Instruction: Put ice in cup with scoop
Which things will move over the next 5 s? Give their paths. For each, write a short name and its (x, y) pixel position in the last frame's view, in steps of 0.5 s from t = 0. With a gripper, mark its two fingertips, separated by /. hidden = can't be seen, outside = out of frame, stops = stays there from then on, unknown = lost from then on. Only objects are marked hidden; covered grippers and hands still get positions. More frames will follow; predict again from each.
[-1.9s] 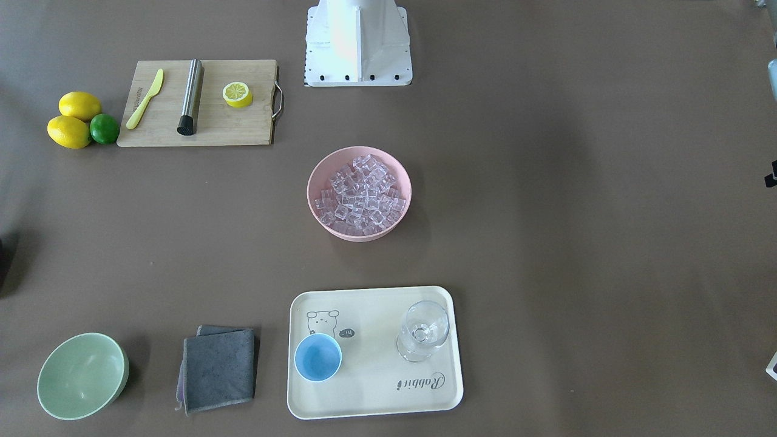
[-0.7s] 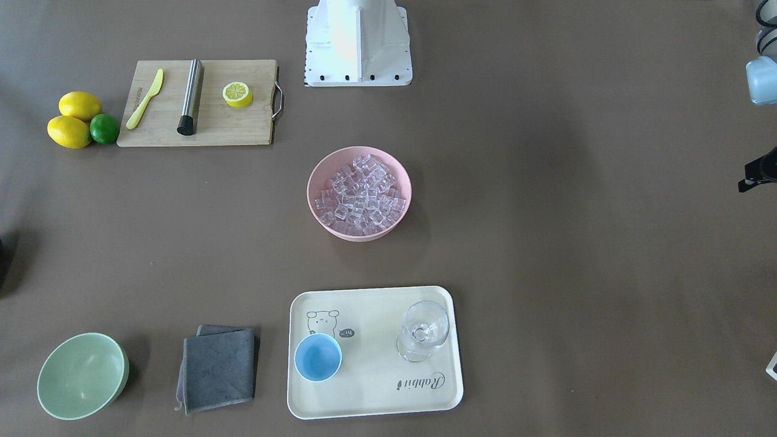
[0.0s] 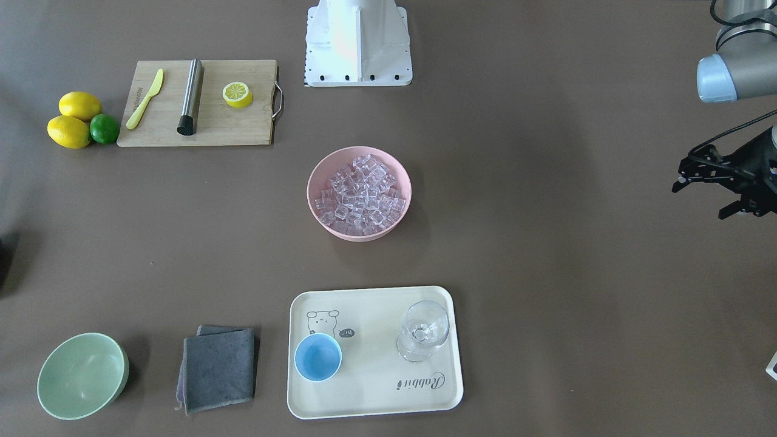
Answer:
robot's left gripper: (719, 214)/(675, 190) (617, 211)/(584, 178) (572, 206)/(545, 170) (536, 199)/(515, 163) (507, 198)/(492, 161) (478, 201)/(466, 165) (459, 207)/(448, 173) (437, 205)/(428, 171) (427, 214)/(419, 180) (426, 226)/(419, 191) (427, 227)/(418, 192)
robot's right gripper: outside outside outside (0, 190)/outside (5, 190)/outside outside outside outside outside outside (2, 172)/outside

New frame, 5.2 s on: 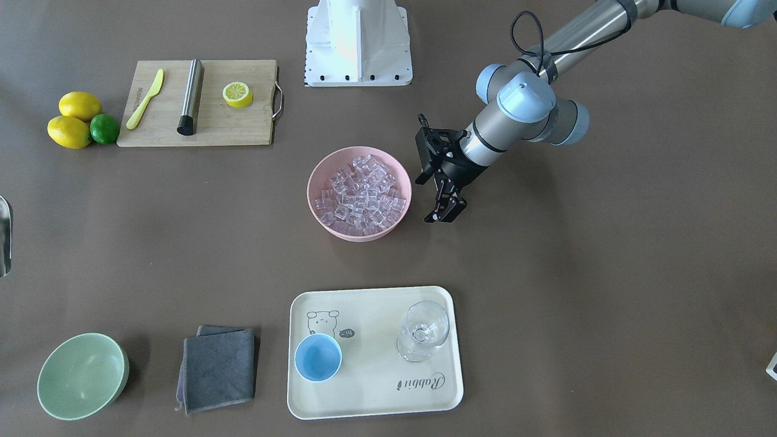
metal scoop: (0, 231) (14, 210) (48, 189) (84, 168) (138, 155) (207, 150) (252, 154) (282, 163) (300, 169) (305, 172) (313, 173)
robot's right gripper: outside outside outside outside (64, 124)/(57, 134) (143, 127)/(138, 137) (192, 118)/(188, 128) (226, 133)/(222, 144) (233, 135)/(230, 145) (242, 137)/(239, 147) (245, 138)/(242, 148)

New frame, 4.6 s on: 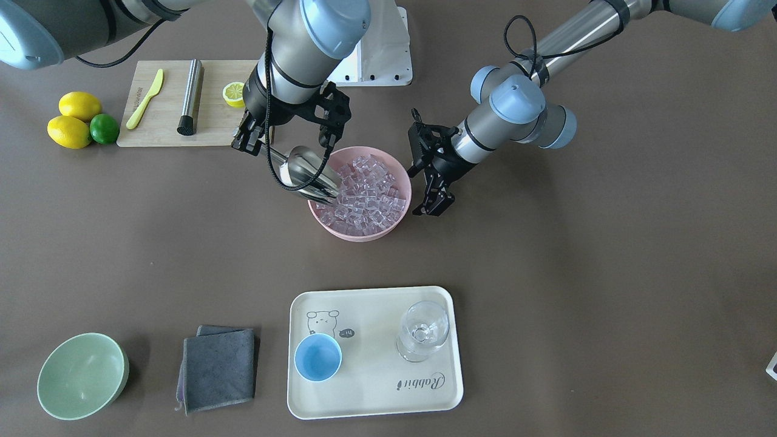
metal scoop: (306, 172) (314, 173) (323, 173) (324, 177) (323, 181) (324, 186) (329, 192) (335, 192) (341, 191) stops
clear ice cubes: (361, 199) (362, 200) (364, 201) (366, 202) (368, 202) (371, 203) (373, 206) (378, 205) (383, 204) stops
robot's right gripper: (242, 137)/(239, 147) (246, 138)/(243, 148) (260, 138)/(257, 148) (264, 147)/(261, 156) (251, 150)/(249, 160) (255, 161)/(252, 170) (263, 166)/(260, 175) (271, 166)/(268, 175) (278, 165)/(276, 174) (288, 171)/(287, 180) (291, 182)/(290, 190)

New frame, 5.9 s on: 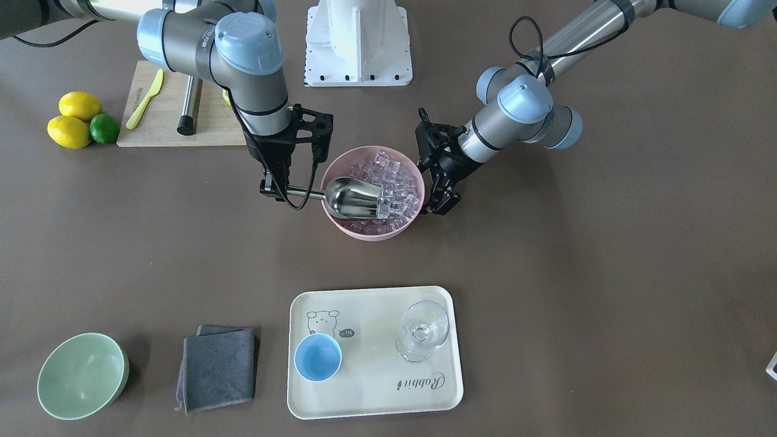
metal scoop: (345, 198) (352, 197) (342, 207) (308, 232) (274, 258) (263, 276) (263, 291) (262, 306) (265, 315) (268, 324) (267, 327)
clear ice cubes: (390, 204) (392, 203) (378, 215) (340, 246) (302, 277) (287, 296) (283, 309) (279, 322) (285, 333) (291, 344) (300, 353)
robot's left gripper: (419, 218)/(411, 184) (421, 218)/(413, 184) (425, 218)/(417, 183) (425, 218)/(417, 183) (431, 213)/(423, 178) (451, 207)/(444, 170) (473, 194)/(466, 156) (531, 200)/(516, 160) (636, 206)/(602, 172) (766, 190)/(721, 173) outside
robot's right gripper: (286, 191)/(284, 200) (290, 192)/(288, 200) (296, 190)/(293, 199) (277, 193)/(274, 203) (230, 214)/(223, 223) (201, 249)/(192, 258) (210, 263)/(200, 272) (200, 250)/(190, 260) (197, 248)/(187, 258) (200, 265)/(190, 275) (199, 264)/(188, 274)

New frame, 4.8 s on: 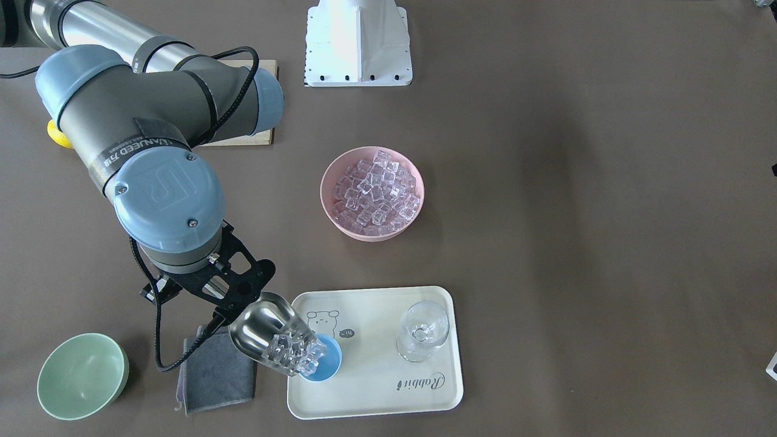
metal scoop: (270, 330) (262, 321) (241, 309) (115, 282) (19, 261) hidden hidden hidden hidden hidden (0, 221)
clear ice cubes: (295, 351) (311, 357) (324, 362) stops
robot's left gripper: outside/(773, 170) outside outside stops
robot's right gripper: (200, 267)/(190, 277) (197, 259)/(187, 270) (182, 249)/(171, 259) (103, 207)/(89, 213) (16, 179)/(3, 180) outside outside outside outside outside (8, 175)/outside

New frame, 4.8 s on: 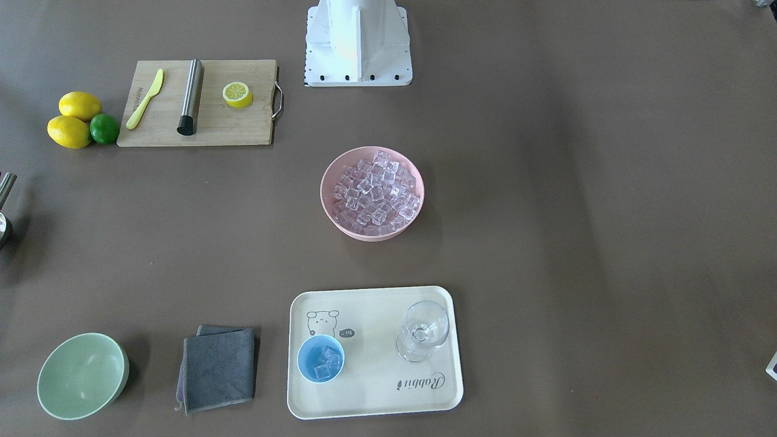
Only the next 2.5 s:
robot's right gripper: (2, 177)/outside (16, 169)/outside outside outside outside outside

